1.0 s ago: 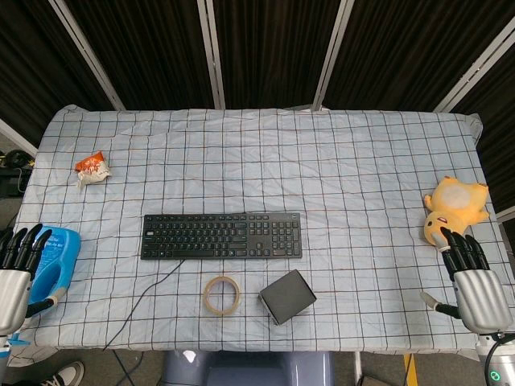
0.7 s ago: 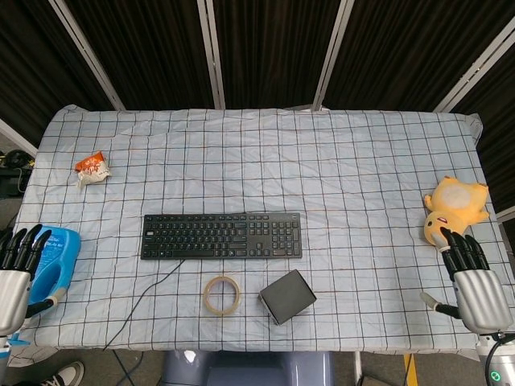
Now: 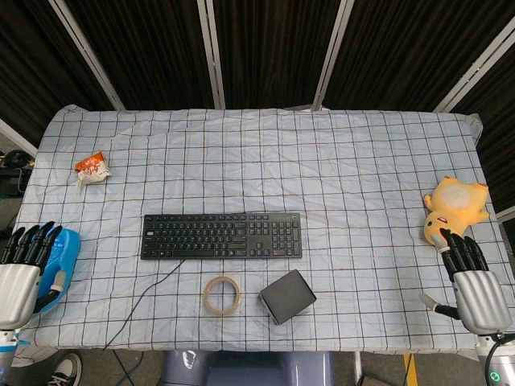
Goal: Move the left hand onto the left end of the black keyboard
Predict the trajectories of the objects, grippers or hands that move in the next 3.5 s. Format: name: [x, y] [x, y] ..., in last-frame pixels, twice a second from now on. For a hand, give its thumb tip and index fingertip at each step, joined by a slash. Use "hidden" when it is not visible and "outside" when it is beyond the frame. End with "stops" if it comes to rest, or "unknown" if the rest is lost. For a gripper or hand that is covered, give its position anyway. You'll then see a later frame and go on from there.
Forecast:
left robot hand: [61, 273]/[60, 228] [92, 253]/[108, 216] [127, 254]/[142, 226] [146, 260]/[159, 235] [155, 261]/[167, 239] [158, 260]/[170, 239] stops

